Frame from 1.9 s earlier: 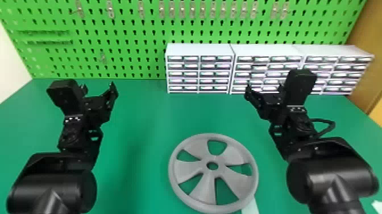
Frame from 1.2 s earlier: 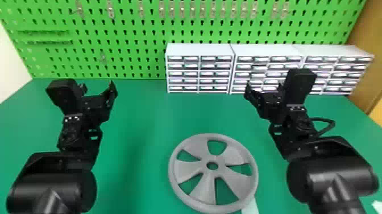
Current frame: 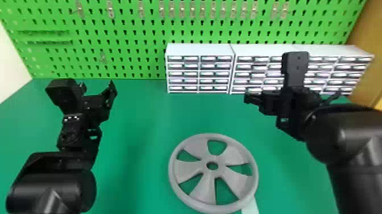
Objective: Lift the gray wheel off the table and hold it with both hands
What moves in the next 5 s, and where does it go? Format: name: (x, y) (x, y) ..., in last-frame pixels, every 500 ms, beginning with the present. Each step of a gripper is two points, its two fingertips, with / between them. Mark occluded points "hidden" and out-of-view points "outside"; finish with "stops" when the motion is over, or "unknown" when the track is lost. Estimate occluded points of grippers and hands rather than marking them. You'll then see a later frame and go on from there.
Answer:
gray spoked wheel: (213, 172) (213, 172) (213, 172) (213, 172) (213, 172) (213, 172) (213, 172) (213, 172) (213, 173) (213, 172) (212, 158)
robot's right gripper: (247, 94)/(275, 94) (247, 118)/(273, 117) (242, 131)/(267, 129) (243, 138)/(267, 137) (241, 142)/(265, 140) (243, 153)/(265, 152) (240, 165)/(263, 164) (240, 171)/(261, 170) (246, 170)/(254, 170) (249, 168)/(253, 167) (248, 154)/(252, 154)

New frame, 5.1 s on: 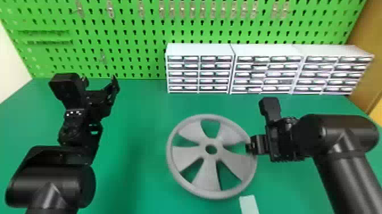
gray spoked wheel: (212, 155) (205, 123) (209, 103) (212, 89) (214, 75) (213, 69) (208, 66) (206, 63) (204, 61) stops
robot's left gripper: (89, 78)/(114, 76) (92, 79)/(116, 77) (96, 79)/(120, 77) (103, 80)/(127, 78) (121, 83)/(143, 82) (143, 91)/(164, 89) (152, 92)/(172, 90) (153, 89)/(171, 88) (159, 85)/(168, 85) (159, 87)/(165, 86) (153, 86)/(159, 85)
robot's right gripper: (247, 147)/(250, 147) (242, 117)/(245, 117) (247, 98)/(250, 98) (252, 81)/(256, 81) (256, 72)/(260, 72) (256, 66)/(260, 66) (251, 62)/(255, 62) (250, 60)/(254, 59) (249, 58)/(253, 58) (250, 58)/(254, 58) (254, 60)/(258, 60)

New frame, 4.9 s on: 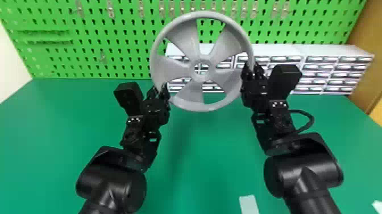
robot's left gripper: (154, 87)/(160, 86) (151, 86)/(157, 85) (148, 87)/(154, 86) stops
robot's right gripper: (253, 60)/(257, 60) (254, 62)/(258, 62) (253, 66)/(257, 66) stops

